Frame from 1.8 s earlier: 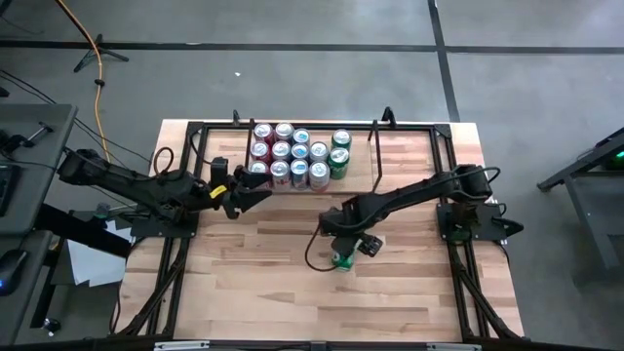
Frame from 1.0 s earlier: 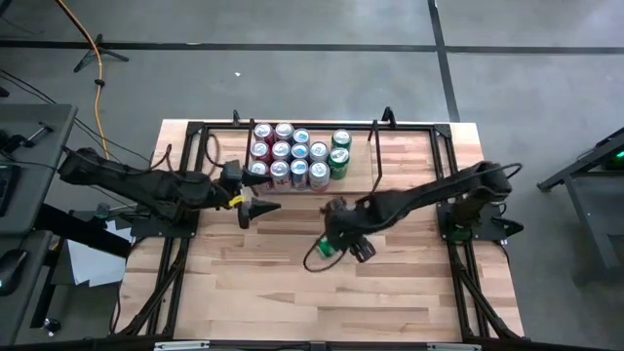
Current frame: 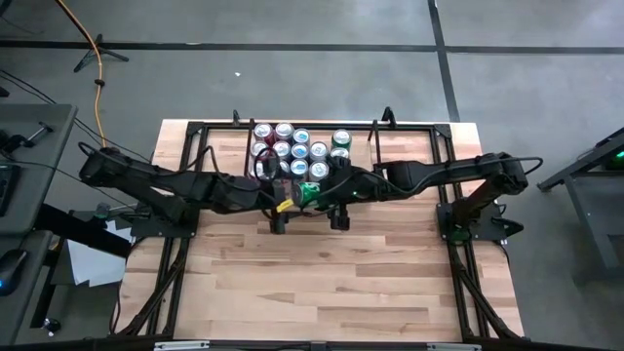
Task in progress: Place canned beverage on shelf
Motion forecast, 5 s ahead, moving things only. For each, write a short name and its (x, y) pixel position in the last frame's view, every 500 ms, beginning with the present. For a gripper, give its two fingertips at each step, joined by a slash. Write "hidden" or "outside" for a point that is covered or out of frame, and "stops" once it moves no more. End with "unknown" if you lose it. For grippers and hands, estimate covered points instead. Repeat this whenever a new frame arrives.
green soda can: (309, 194) (307, 196) (287, 210) hidden hidden hidden (280, 242) (280, 243) hidden (303, 230) (312, 227)
robot's left gripper: (304, 179)/(307, 205) (304, 185)/(306, 199) (277, 199)/(278, 212) (254, 228)/(257, 240) (270, 228)/(276, 239) (275, 231)/(279, 247) (279, 223)/(267, 238) (287, 231)/(271, 240) (287, 237)/(272, 246) (294, 229)/(289, 236) (307, 203)/(310, 212)
robot's right gripper: (316, 206)/(317, 185) (315, 211)/(315, 189) (329, 206)/(331, 179) (334, 203)/(337, 176) (334, 203)/(337, 176) (333, 203)/(337, 176) (334, 204)/(337, 178) (333, 204)/(337, 178) (333, 204)/(337, 178) (336, 204)/(340, 178) (360, 201)/(367, 176)

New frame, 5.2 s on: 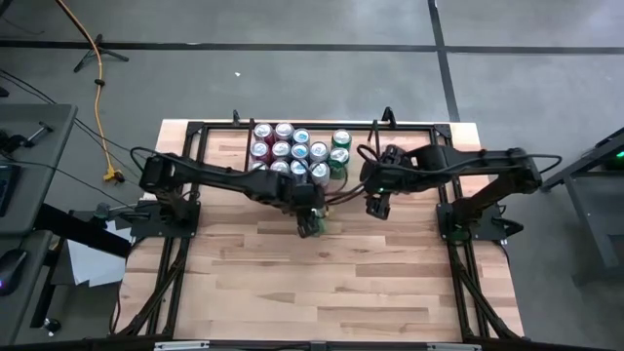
green soda can: (318, 225) (326, 226) (326, 226) (326, 226) (326, 226) (326, 226) (326, 226) (334, 221) (339, 189) (340, 179) (340, 178)
robot's left gripper: (308, 206)/(311, 214) (322, 211)/(325, 220) (323, 210)/(327, 223) (323, 202)/(326, 219) (288, 164)/(296, 180) (261, 163)/(269, 176) (262, 165)/(269, 179) (262, 164)/(269, 178) stops
robot's right gripper: (365, 197)/(374, 172) (378, 184)/(389, 159) (379, 182)/(391, 157) (375, 189)/(387, 166) (352, 193)/(372, 183) (318, 211)/(340, 205) (315, 221)/(337, 217) (326, 220)/(341, 212) (339, 181)/(355, 174) (333, 178)/(348, 170) (332, 175)/(347, 168)

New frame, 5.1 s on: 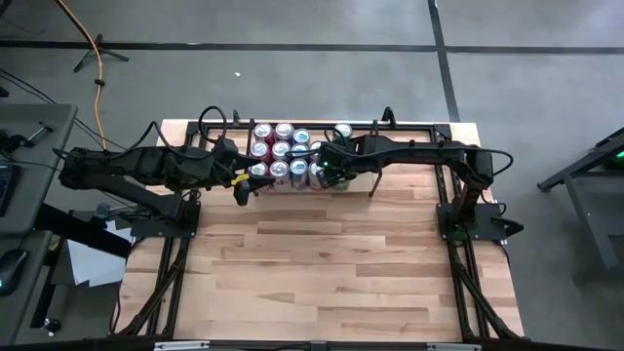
robot's left gripper: (261, 161)/(269, 174) (261, 161)/(269, 174) (261, 162)/(269, 175) (270, 151)/(274, 162) (275, 166)/(275, 167) (260, 173)/(260, 173) (244, 180)/(244, 180) (248, 186)/(248, 186) (250, 187)/(250, 188) (251, 188)/(251, 188) (249, 196)/(249, 197)
robot's right gripper: (332, 176)/(348, 168) (330, 177)/(351, 168) (336, 171)/(357, 161) (367, 154)/(376, 144) (355, 167)/(355, 167) (336, 187)/(336, 187) (341, 179)/(341, 179) (354, 194)/(354, 194) (372, 200)/(372, 200) (376, 207)/(376, 207) (383, 214)/(383, 214)

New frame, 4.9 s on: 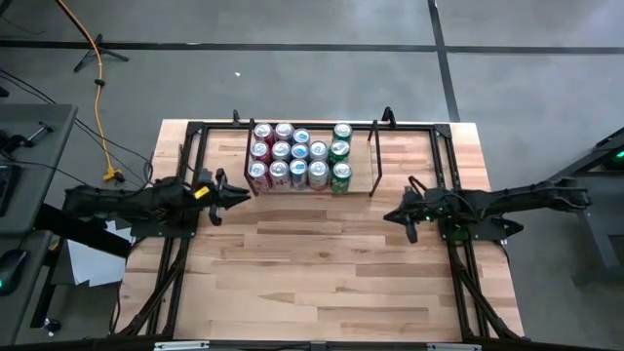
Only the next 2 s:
robot's right gripper: (383, 218)/(383, 218) (394, 195)/(394, 195) (391, 197)/(391, 197) stops

